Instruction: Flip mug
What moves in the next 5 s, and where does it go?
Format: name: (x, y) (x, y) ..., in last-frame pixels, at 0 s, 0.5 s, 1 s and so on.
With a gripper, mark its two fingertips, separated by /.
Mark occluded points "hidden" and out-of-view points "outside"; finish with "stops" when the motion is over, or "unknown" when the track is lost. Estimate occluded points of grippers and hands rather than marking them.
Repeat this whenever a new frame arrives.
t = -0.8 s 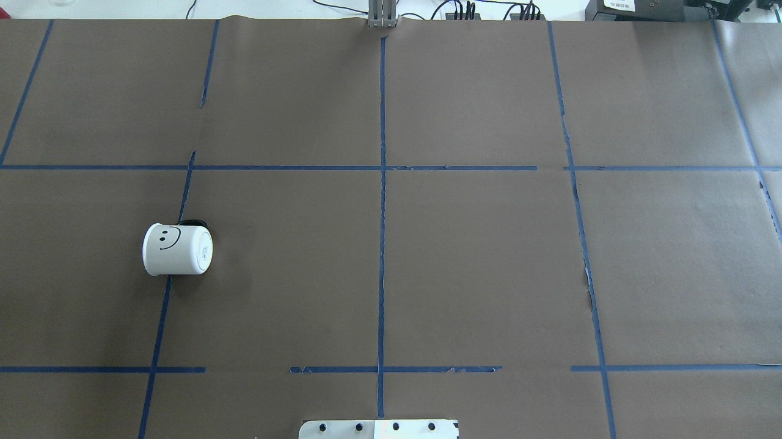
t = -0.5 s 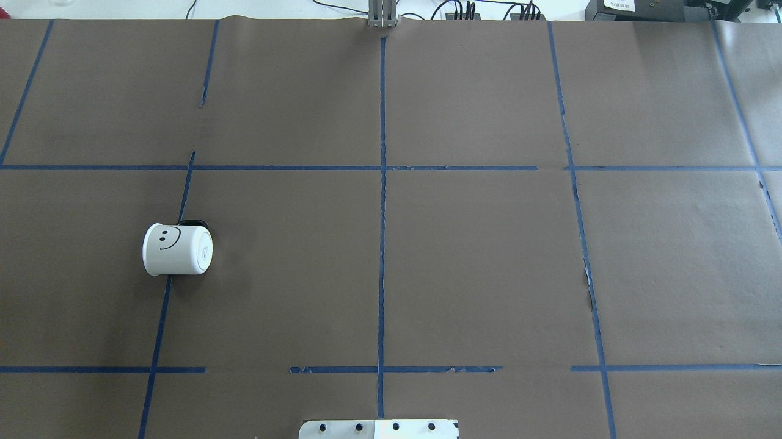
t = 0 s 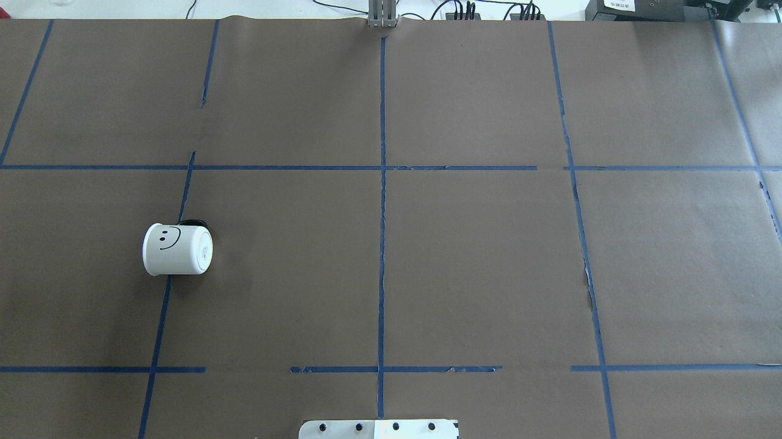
white smiley mug: (178, 249) (178, 249) (178, 249) (178, 249) (178, 249) (182, 248) (191, 243) (228, 219) (270, 200) (316, 187) (354, 200)
robot's left gripper: outside outside (51, 205)/(89, 200) (115, 231)/(144, 220) (125, 244)/(141, 236) (162, 243)/(172, 235) (194, 234)/(197, 231) (234, 204)/(234, 203) (281, 188)/(283, 187) (339, 170)/(341, 169) (386, 181)/(388, 180)

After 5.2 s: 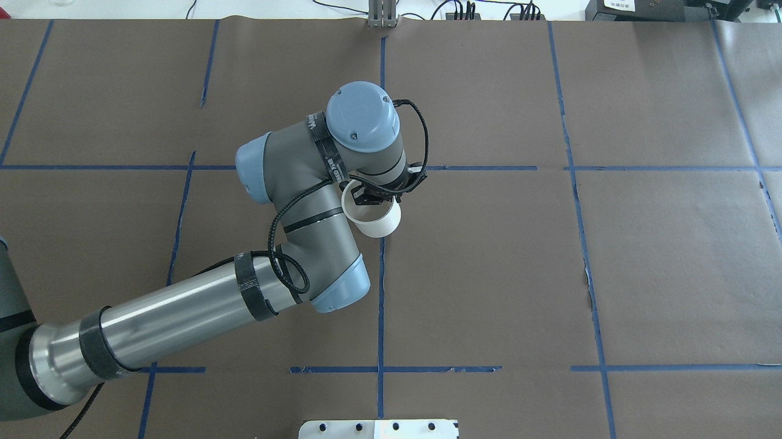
white smiley mug: (371, 210) (376, 225) stops
robot's left gripper: (393, 198)/(395, 197) (392, 217)/(396, 216) (366, 212)/(406, 199) (234, 155)/(288, 153) outside/(44, 120) outside outside stops

